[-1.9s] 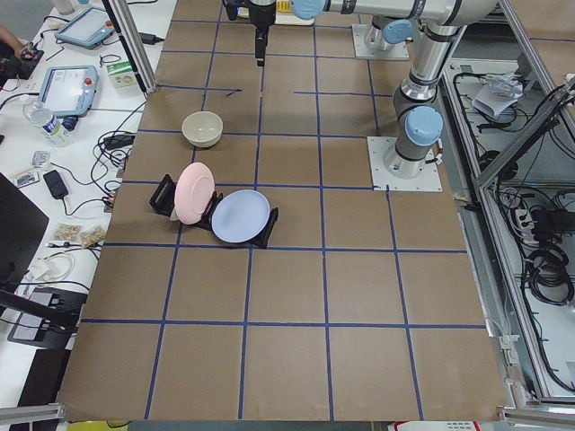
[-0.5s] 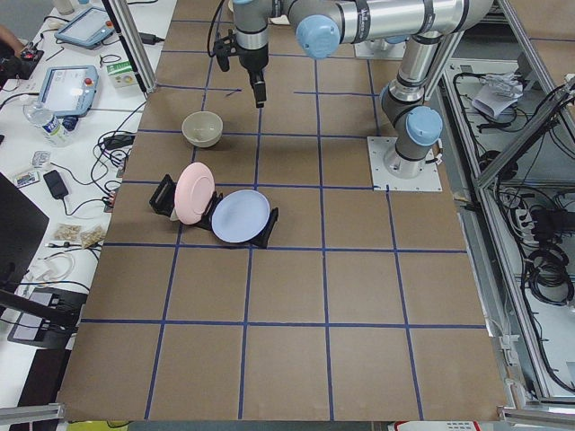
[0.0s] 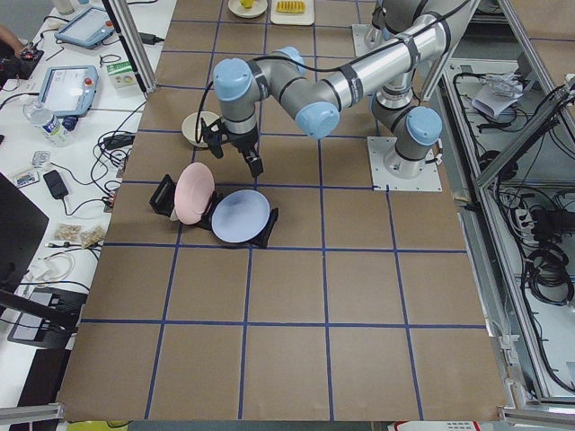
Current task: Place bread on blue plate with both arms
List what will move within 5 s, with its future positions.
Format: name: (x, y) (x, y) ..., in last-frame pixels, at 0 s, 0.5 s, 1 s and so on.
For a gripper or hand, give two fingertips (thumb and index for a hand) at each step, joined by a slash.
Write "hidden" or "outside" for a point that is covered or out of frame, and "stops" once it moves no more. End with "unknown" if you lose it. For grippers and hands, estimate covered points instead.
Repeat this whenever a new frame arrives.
blue plate: (241, 215) (241, 215) (241, 215) (241, 215) (241, 215) (245, 190) (249, 163) (252, 137) (252, 116) (252, 96) (252, 82)
right gripper: (256, 177)/(260, 171) (257, 214)/(261, 207) (258, 247)/(261, 240) (256, 246)/(259, 241) (254, 246)/(256, 241) (253, 221)/(255, 216) (252, 194)/(254, 190) (251, 167)/(252, 164) (257, 141)/(258, 137) (263, 114)/(264, 110) (268, 97)/(269, 93)
human hand: (26, 53)/(33, 49) (26, 53)/(33, 49) (26, 52)/(33, 48) (28, 45)/(35, 37) (30, 37)/(37, 27) (29, 42)/(36, 34) (28, 47)/(34, 41) (26, 53)/(33, 49) stops

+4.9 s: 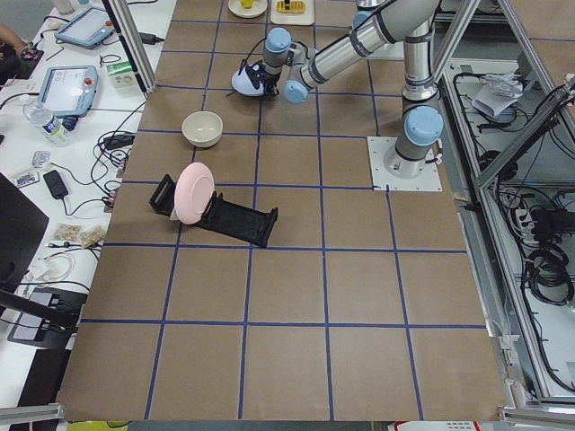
yellow ridged bread: (290, 6) (290, 6) (290, 6) hidden hidden (267, 37) (258, 58) (251, 76) stops
right gripper: (268, 95)/(269, 92) (268, 101)/(270, 97) (267, 94)/(270, 89) (266, 67)/(267, 62) (271, 58)/(271, 53) (277, 64)/(277, 59) stops
left gripper: (287, 10)/(287, 4) (288, 10)/(288, 5) (288, 11)/(288, 5) outside outside (263, 40)/(263, 35) (253, 62)/(254, 56) (246, 79)/(246, 73) (246, 79)/(246, 73) (257, 53)/(258, 47) (269, 28)/(269, 22)

